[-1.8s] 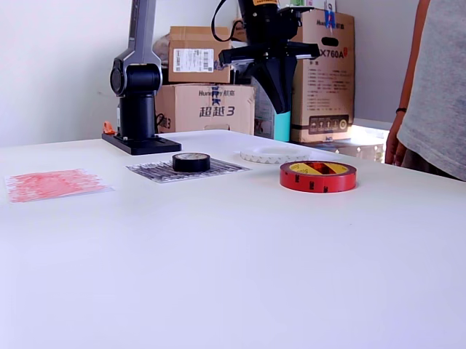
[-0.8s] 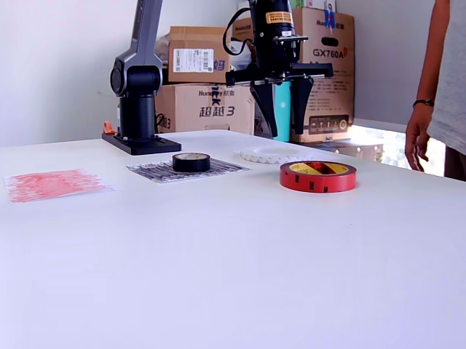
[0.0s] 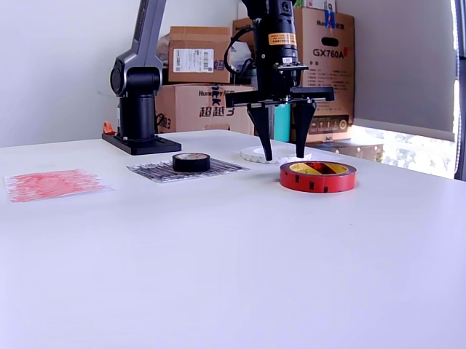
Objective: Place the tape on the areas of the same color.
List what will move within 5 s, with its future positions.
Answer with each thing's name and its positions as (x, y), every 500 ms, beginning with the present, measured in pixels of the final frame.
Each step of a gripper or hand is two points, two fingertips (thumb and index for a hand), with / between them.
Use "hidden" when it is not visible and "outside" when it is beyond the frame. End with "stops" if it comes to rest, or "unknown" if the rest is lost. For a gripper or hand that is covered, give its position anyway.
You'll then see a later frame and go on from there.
red tape roll: (318, 177) (318, 177) (318, 177) (319, 169) (296, 119) (196, 100) (93, 97) (63, 118) (31, 154) (39, 159) (48, 163)
black robot gripper: (269, 160)/(300, 157) (272, 171)/(304, 169) (276, 175)/(297, 174) (280, 171)/(294, 167) (253, 124)/(268, 121) (151, 103)/(165, 98) (49, 96)/(66, 93) (23, 113)/(36, 113) (1, 148)/(10, 151) (10, 153)/(19, 156) (18, 158)/(28, 160)
human hand on the left: outside outside outside outside outside (465, 174)/(460, 183) (417, 168)/(408, 174) outside outside outside outside

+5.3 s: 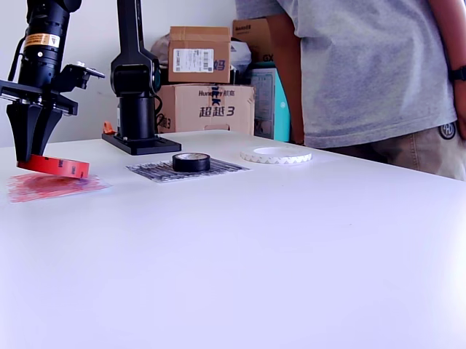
red tape roll: (53, 166) (57, 170) (56, 175) (49, 180) stops
black robot gripper: (23, 161)/(33, 163) (27, 167)/(38, 169) (25, 176)/(37, 177) (17, 182)/(30, 183) (14, 182)/(36, 183) (6, 153)/(37, 163) (17, 21)/(51, 47) outside outside outside outside
human hand on the left: outside (304, 156)/(293, 163) (324, 155)/(315, 161) (360, 152)/(356, 158) (369, 155)/(364, 160) stops

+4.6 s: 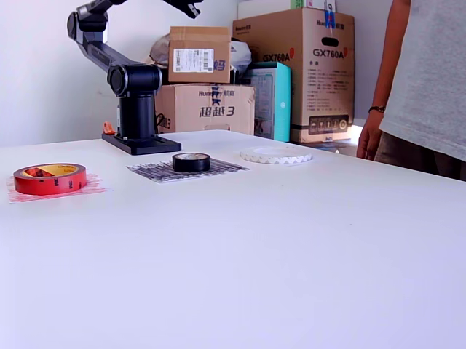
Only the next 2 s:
black robot gripper: outside outside (157, 28)/(168, 38) (151, 40)/(162, 49) (152, 55)/(163, 64)

